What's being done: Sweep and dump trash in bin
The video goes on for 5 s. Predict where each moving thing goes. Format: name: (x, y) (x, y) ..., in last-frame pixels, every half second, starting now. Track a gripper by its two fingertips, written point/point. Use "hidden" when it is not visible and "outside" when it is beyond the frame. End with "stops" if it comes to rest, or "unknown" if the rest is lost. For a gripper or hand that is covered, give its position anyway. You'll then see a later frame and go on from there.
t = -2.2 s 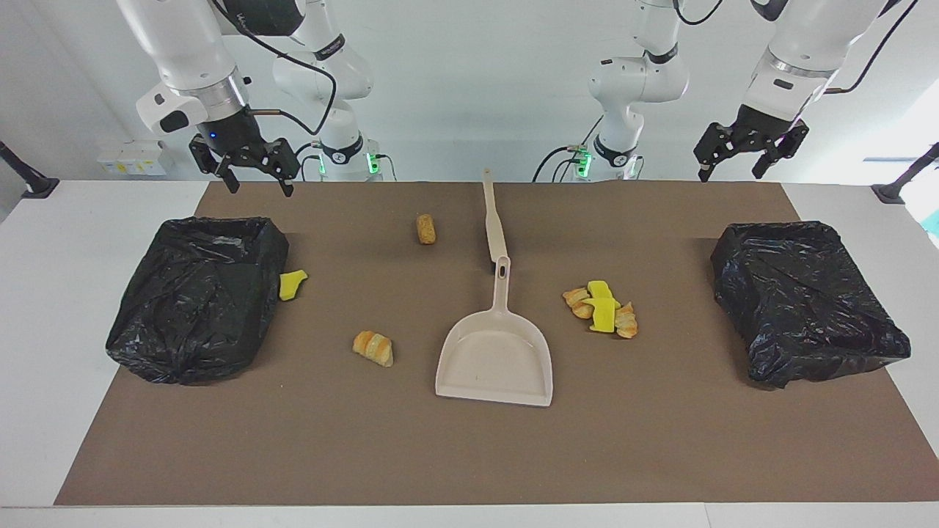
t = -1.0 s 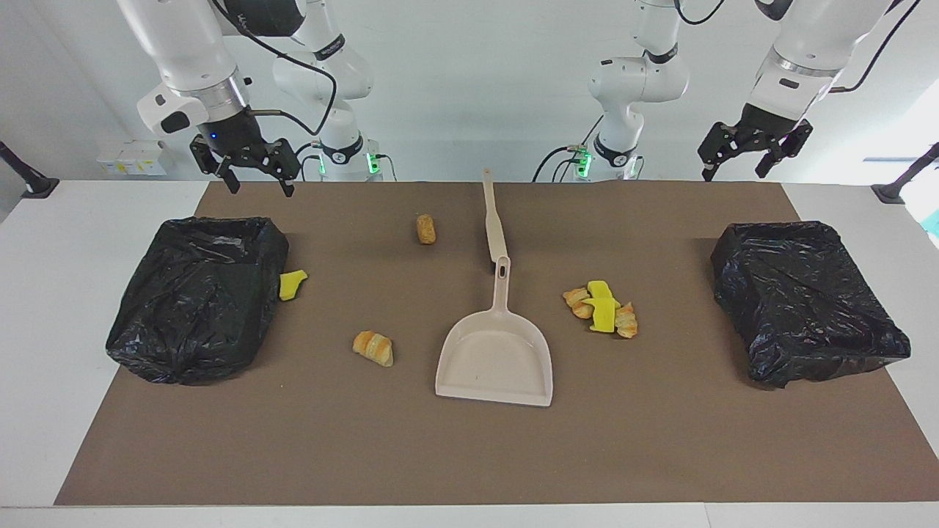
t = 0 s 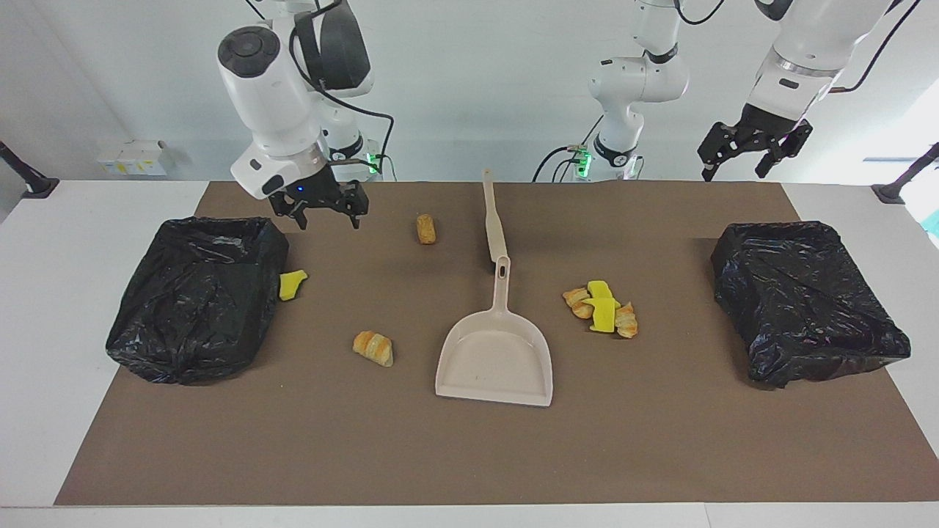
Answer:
beige dustpan: (494, 352) (494, 352) (494, 352) (494, 352) (497, 351) (500, 349) (485, 350) (468, 361) (460, 366) (437, 357) (421, 338)
robot's left gripper: (709, 178)/(759, 174) (709, 178)/(759, 174) (699, 179)/(748, 176) (650, 190)/(696, 190) (643, 187)/(688, 188) (641, 184)/(686, 186) (637, 185)/(682, 186) (594, 199)/(637, 200) (528, 193)/(568, 193) (486, 200)/(522, 199) (474, 200)/(508, 200)
robot's right gripper: (305, 225)/(353, 225) (379, 263)/(424, 265) (445, 277)/(486, 279) (471, 285)/(509, 288) (469, 287)/(501, 290) (470, 291)/(496, 293) (474, 293)/(488, 294) (446, 306)/(461, 304) (417, 305)/(431, 301) (369, 307)/(380, 299) (369, 305)/(376, 293)

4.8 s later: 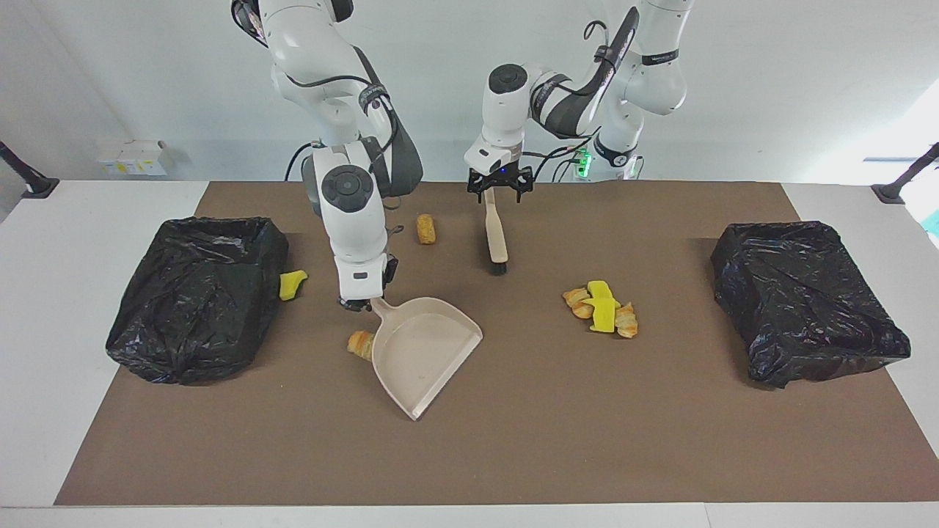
beige dustpan: (420, 349) (424, 320) (425, 315) (425, 314) (433, 312) (452, 307) (468, 304) (478, 298) (477, 293) (481, 290) (491, 287)
beige hand brush: (494, 224) (494, 224) (494, 224) (494, 224) (509, 225) (554, 232) (622, 251) (656, 275) (637, 294) (606, 286) (551, 266)
golden croissant piece: (578, 302) (578, 302) (578, 302) (578, 302) (578, 302) (578, 302) (578, 302) (578, 302) (577, 301) (553, 295) (492, 280)
golden croissant piece: (625, 320) (625, 320) (625, 320) (625, 320) (625, 320) (625, 320) (625, 320) (624, 320) (619, 321) (591, 309) (535, 292)
large yellow sponge scrap: (602, 307) (602, 307) (602, 307) (602, 307) (602, 307) (602, 307) (602, 307) (602, 306) (602, 304) (575, 294) (518, 279)
robot's left gripper: (477, 202)/(512, 202) (474, 200)/(507, 200) (474, 202)/(506, 202) (484, 205)/(498, 205) (496, 198)/(506, 198) (542, 199)/(552, 199) (632, 225)/(644, 225) (676, 260)/(687, 261) (631, 265)/(641, 265) (581, 246)/(591, 247) (529, 230)/(539, 231)
robot's right gripper: (369, 306)/(378, 295) (370, 303)/(375, 291) (371, 303)/(375, 290) (371, 302)/(375, 289) (374, 302)/(377, 290) (400, 302)/(402, 290) (427, 293)/(429, 281) (427, 292)/(428, 280) (425, 290)/(426, 278) (432, 288)/(432, 277) (440, 288)/(441, 277)

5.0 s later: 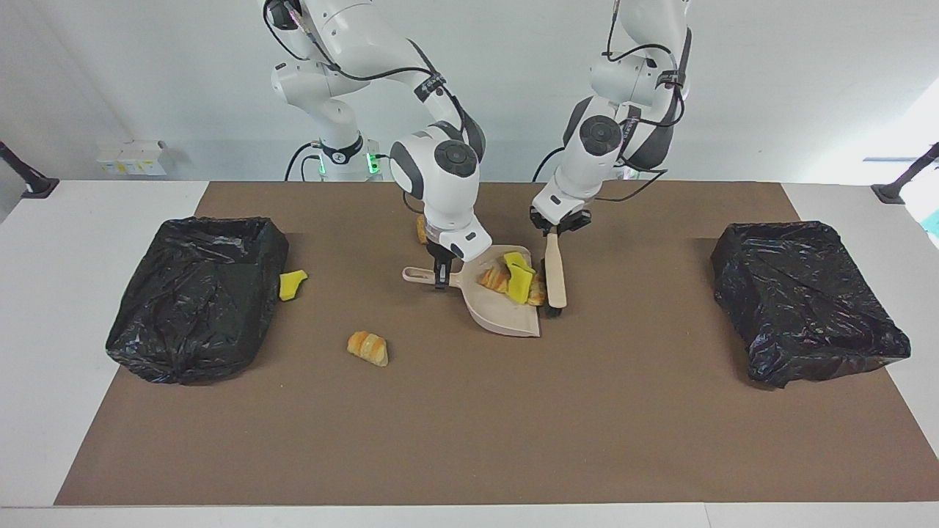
beige dustpan: (491, 287) (491, 287) (474, 292) (422, 279) (319, 273) (223, 266) (181, 258) (145, 248) (113, 239) (156, 250) (193, 263)
beige hand brush: (553, 267) (531, 258) (537, 257) (589, 242) (571, 230) (551, 220) (519, 217) (501, 218) (492, 217) stops
golden croissant piece: (493, 280) (484, 279) (470, 283) (417, 267) (317, 261) (223, 254) (186, 247) (161, 240) (208, 257) hidden hidden
golden croissant piece: (537, 292) (518, 289) (508, 292) (461, 276) (363, 269) (270, 262) (231, 257) (206, 255) (233, 274) stops
large yellow sponge scrap: (519, 279) (502, 279) (492, 280) (441, 267) (340, 261) (245, 255) (208, 248) (184, 242) (226, 255) (226, 255) hidden
robot's left gripper: (533, 232)/(543, 233) (521, 228)/(532, 229) (526, 223)/(537, 224) (569, 205)/(580, 205) (583, 202)/(595, 201) (536, 186)/(547, 185) (497, 193)/(506, 193) (484, 191)/(493, 191) (480, 194)/(493, 193) (473, 195)/(505, 193) (495, 216)/(530, 210)
robot's right gripper: (440, 288)/(441, 277) (439, 289)/(440, 278) (419, 286)/(421, 274) (367, 272)/(370, 260) (270, 270)/(273, 257) (150, 260)/(156, 247) (81, 233)/(88, 220) (81, 213)/(90, 200) (38, 195)/(46, 182) (84, 211)/(94, 200) (146, 221)/(162, 213)

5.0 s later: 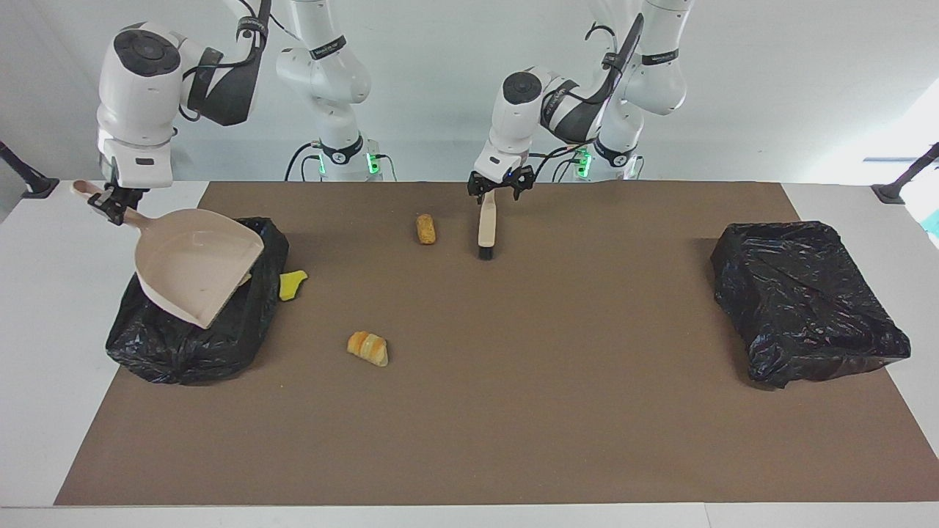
beige dustpan: (188, 261) (243, 279) (325, 282) (409, 304) (465, 326) (474, 340) stops
robot's left gripper: (491, 214)/(526, 208) (552, 221)/(592, 214) (616, 227)/(657, 224) (663, 217)/(709, 217) (696, 211)/(747, 212) (695, 232)/(745, 232) (640, 250)/(690, 251) (563, 274)/(611, 275) (490, 283)/(535, 287) (472, 280)/(513, 285) (457, 276)/(496, 281)
robot's right gripper: (138, 220)/(153, 212) (237, 216)/(254, 213) (350, 226)/(365, 225) (433, 249)/(447, 250) (467, 285)/(481, 285) (452, 272)/(491, 273) (459, 222)/(498, 225) (473, 197)/(508, 201) (476, 182)/(504, 186) stops

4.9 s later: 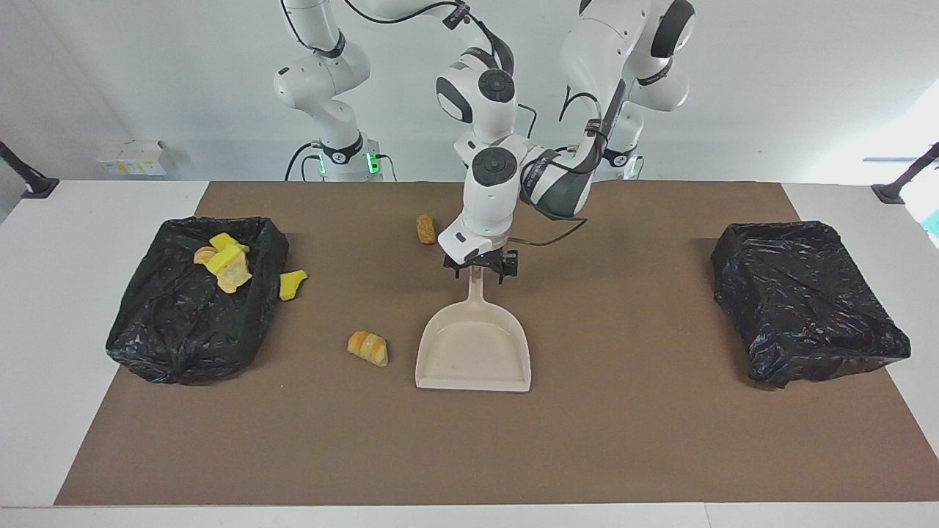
beige dustpan: (474, 340) (470, 342) (472, 345) (498, 348) (548, 307) (554, 261) (541, 246) (527, 249) (520, 254) stops
beige hand brush: hidden hidden (464, 208) (440, 204) (359, 222) (311, 242) (298, 255) (330, 255) (361, 249) (339, 260) (322, 268)
yellow and green sponge scrap: (292, 285) (292, 285) (292, 285) (292, 285) (292, 285) (292, 285) (292, 285) (314, 283) (355, 279) (371, 277) (371, 277)
robot's left gripper: (458, 276)/(497, 281) (466, 279)/(485, 281) (480, 280)/(493, 283) (534, 282)/(548, 287) (595, 247)/(607, 257) (613, 217)/(620, 228) (596, 215)/(601, 225) (577, 218)/(583, 228) (570, 223)/(576, 232) stops
robot's right gripper: (482, 181)/(499, 183) (486, 183)/(495, 185) (473, 178)/(482, 180) (437, 162)/(447, 165) (369, 182)/(379, 186) (320, 204)/(330, 208) (305, 215)/(315, 218) (324, 216)/(334, 215) (367, 207)/(377, 206) (335, 214)/(346, 213) (298, 245)/(310, 243)

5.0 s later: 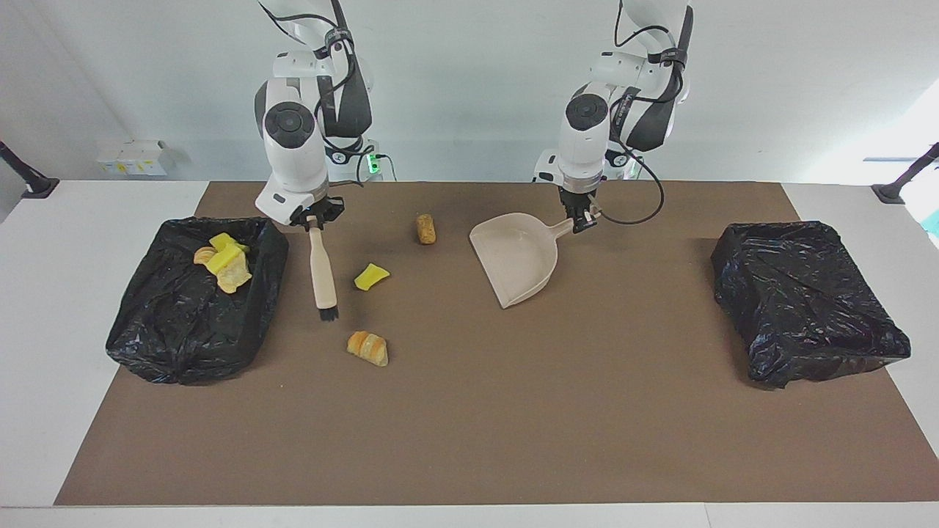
beige hand brush: (321, 268) (329, 333) (377, 311) (423, 286) (461, 257) (474, 241) (443, 245) (347, 258) (368, 269) (410, 276) (461, 272)
striped croissant piece: (368, 348) (368, 348) (409, 329) (451, 310) (478, 295) (483, 292) stops
yellow and green sponge scrap: (371, 277) (371, 277) (371, 277) (371, 277) (371, 277) (371, 277) (371, 277) (371, 277) (388, 276) (422, 275) (469, 269)
robot's right gripper: (297, 247)/(309, 245) (307, 292)/(318, 289) (347, 277)/(358, 274) (408, 246)/(417, 242) (454, 208)/(463, 205) (431, 204)/(441, 202) (377, 217)/(388, 219) (358, 217)/(368, 220) (369, 232)/(379, 232) (410, 245)/(420, 243) (458, 226)/(467, 223)

